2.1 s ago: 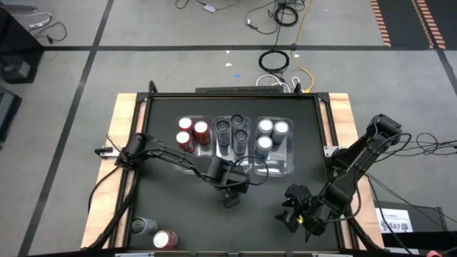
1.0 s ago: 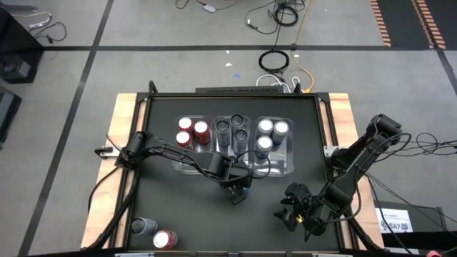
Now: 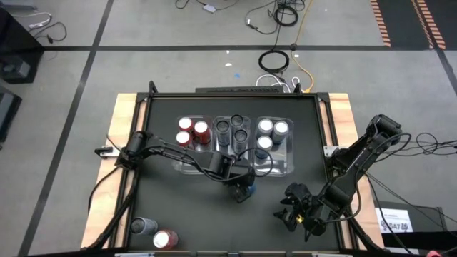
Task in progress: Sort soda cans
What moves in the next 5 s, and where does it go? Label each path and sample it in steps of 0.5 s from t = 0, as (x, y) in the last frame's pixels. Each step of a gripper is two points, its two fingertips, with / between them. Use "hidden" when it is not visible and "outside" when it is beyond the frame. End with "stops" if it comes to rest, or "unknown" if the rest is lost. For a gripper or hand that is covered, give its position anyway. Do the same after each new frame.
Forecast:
blue and silver can: (243, 186) (243, 186) hidden hidden (230, 186) (229, 187) hidden hidden hidden hidden hidden
robot's left gripper: (237, 176)/(244, 189) (236, 176)/(244, 190) (228, 176)/(236, 189) (224, 176)/(233, 191) (217, 175)/(227, 191) (212, 164)/(215, 185) (190, 157)/(189, 177) (178, 153)/(176, 171) (174, 157)/(171, 176) stops
robot's right gripper: (274, 214)/(280, 203) (271, 211)/(278, 200) (253, 204)/(259, 190) (244, 201)/(250, 187) (242, 202)/(248, 188) (230, 192)/(236, 177) (221, 178)/(230, 166) (226, 182)/(241, 177) (227, 194)/(243, 190) (219, 185)/(235, 184) (219, 185)/(234, 185)

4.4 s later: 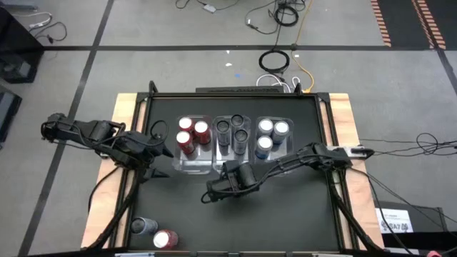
robot's right gripper: (219, 188)/(235, 186) (218, 184)/(234, 184) (220, 187)/(235, 184) (224, 188)/(243, 185) (219, 186)/(238, 184) (216, 180)/(235, 178) (220, 184)/(238, 182) (218, 182)/(235, 180) (220, 182)/(235, 181) (224, 178)/(240, 176) (258, 157)/(272, 152)

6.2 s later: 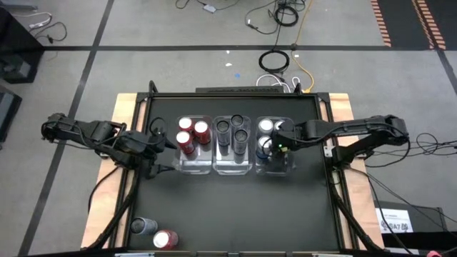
robot's left gripper: (178, 149)/(176, 169) (178, 149)/(176, 169) (178, 149)/(176, 169) (178, 149)/(176, 169) (178, 149)/(176, 169) (177, 150)/(177, 168) (175, 145)/(181, 159) (165, 152)/(178, 165) (146, 191)/(162, 200) (132, 206)/(150, 215) (132, 211)/(150, 221)
robot's right gripper: (278, 146)/(291, 140) (275, 145)/(288, 139) (275, 145)/(289, 139) (273, 144)/(289, 138) (279, 140)/(297, 135) (265, 157)/(282, 157) (272, 191)/(290, 189) (279, 214)/(296, 206) (283, 220)/(299, 208) stops

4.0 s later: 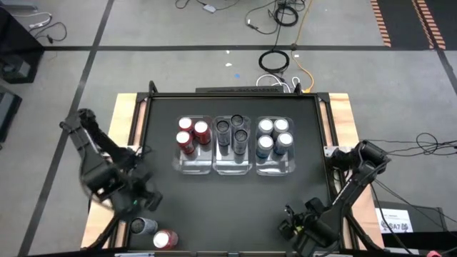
silver can with black top: (144, 226) (144, 226) (144, 226) (144, 226) (144, 226) (144, 226) (144, 226) (145, 223) (152, 206) (172, 185) (198, 165)
robot's left gripper: (146, 191)/(162, 200) (132, 206)/(150, 215) (132, 211)/(150, 221) (130, 217)/(147, 228) (131, 217)/(147, 230) (132, 219)/(148, 232) (132, 221)/(145, 232) (132, 221)/(144, 230) (140, 201)/(152, 210) (159, 179)/(168, 189) (186, 153)/(190, 165)
robot's right gripper: (283, 220)/(299, 208) (284, 221)/(299, 209) (282, 223)/(297, 211) (281, 225)/(296, 213) (280, 225)/(294, 213) (280, 225)/(294, 213) (280, 225)/(294, 212) (280, 224)/(294, 212) (280, 224)/(294, 212) (276, 219)/(292, 211) (267, 215)/(284, 211)

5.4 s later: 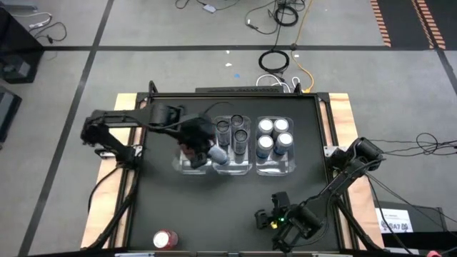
silver can with black top: (215, 153) (219, 149) (222, 146) (222, 145) (223, 143) (222, 142) stops
robot's left gripper: (207, 143)/(210, 157) (218, 136)/(220, 149) (219, 132)/(221, 145) (222, 131)/(224, 143) (220, 129)/(224, 143) (219, 126)/(223, 144) (210, 123)/(217, 141) (198, 153)/(209, 170) (160, 198)/(176, 210) (142, 212)/(161, 218) (149, 221)/(168, 227)
robot's right gripper: (256, 214)/(272, 212) (250, 214)/(265, 212) (247, 210)/(262, 209) (246, 209)/(261, 209) (245, 207)/(260, 207) (245, 207)/(260, 206) (245, 209)/(260, 205) (247, 215)/(261, 205) (249, 220)/(262, 207) stops

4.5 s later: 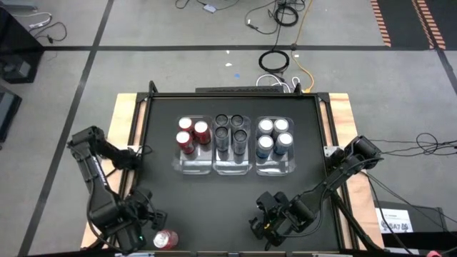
red can: (166, 239) (166, 239) (166, 239) (166, 239) (166, 239) (166, 239) (171, 226) (179, 204) (193, 161) (202, 146) (203, 144)
robot's left gripper: (142, 212)/(161, 218) (149, 221)/(168, 227) (156, 229)/(174, 236) (160, 234)/(177, 244) (156, 235)/(173, 245) (156, 236)/(172, 245) (158, 236)/(172, 244) (169, 205)/(182, 217) (187, 152)/(197, 164) (195, 138)/(199, 153) (198, 133)/(201, 147)
robot's right gripper: (249, 220)/(261, 207) (249, 220)/(261, 207) (249, 220)/(261, 207) (249, 220)/(261, 206) (249, 220)/(261, 207) (249, 220)/(261, 206) (249, 220)/(261, 206) (249, 220)/(261, 206) (245, 213)/(259, 202) (239, 199)/(255, 193) (238, 197)/(254, 194)

